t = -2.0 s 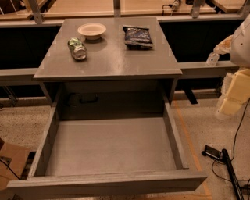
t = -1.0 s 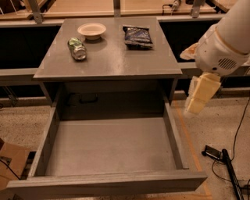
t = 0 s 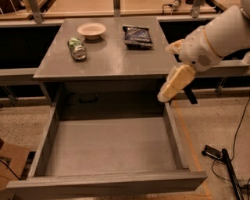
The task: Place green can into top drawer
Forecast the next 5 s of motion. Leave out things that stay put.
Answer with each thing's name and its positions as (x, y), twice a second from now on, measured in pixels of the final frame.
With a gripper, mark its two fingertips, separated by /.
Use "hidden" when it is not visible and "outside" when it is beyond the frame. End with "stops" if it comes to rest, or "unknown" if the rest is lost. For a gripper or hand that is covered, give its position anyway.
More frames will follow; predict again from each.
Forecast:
robot gripper with yellow fingers: (161, 98)/(166, 49) (146, 79)/(155, 35) (141, 79)/(153, 38) (130, 77)/(145, 42) (111, 68)/(130, 40) (105, 65)/(125, 38) (101, 68)/(123, 41) (92, 66)/(115, 41) (83, 63)/(108, 40) (72, 59)/(98, 38) (61, 56)/(87, 36)

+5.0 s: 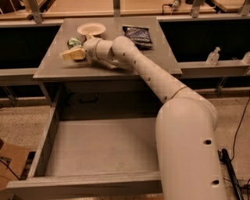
green can: (77, 49) (76, 48) (76, 48) (77, 48) (83, 49) (94, 42) (104, 41) (104, 46) (104, 52) (104, 71) (103, 92)
robot gripper with yellow fingers: (61, 56)/(87, 36) (62, 53)/(83, 37) (63, 50)/(79, 39) (67, 51)/(80, 41) (75, 52)/(86, 42) (88, 44)/(98, 35) (100, 44)/(108, 34) (101, 49)/(109, 38) (101, 55)/(109, 43) (103, 74)/(111, 63) (102, 96)/(110, 84)

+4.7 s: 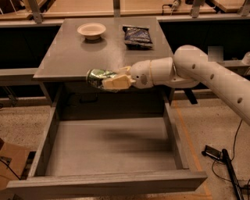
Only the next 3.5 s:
green can: (104, 80) (102, 99) (102, 113) (101, 125) (101, 137) (101, 142) (100, 146) (101, 150)
gray wooden drawer: (111, 143) (111, 143) (111, 143) (111, 143) (111, 143) (111, 145) (111, 146) (111, 149)
robot gripper with yellow fingers: (103, 83)/(111, 72) (102, 102)/(110, 90) (101, 116)/(109, 105) (101, 129)/(109, 117) (101, 141)/(109, 129) (101, 146)/(108, 133) (100, 150)/(108, 137) (100, 155)/(107, 140)

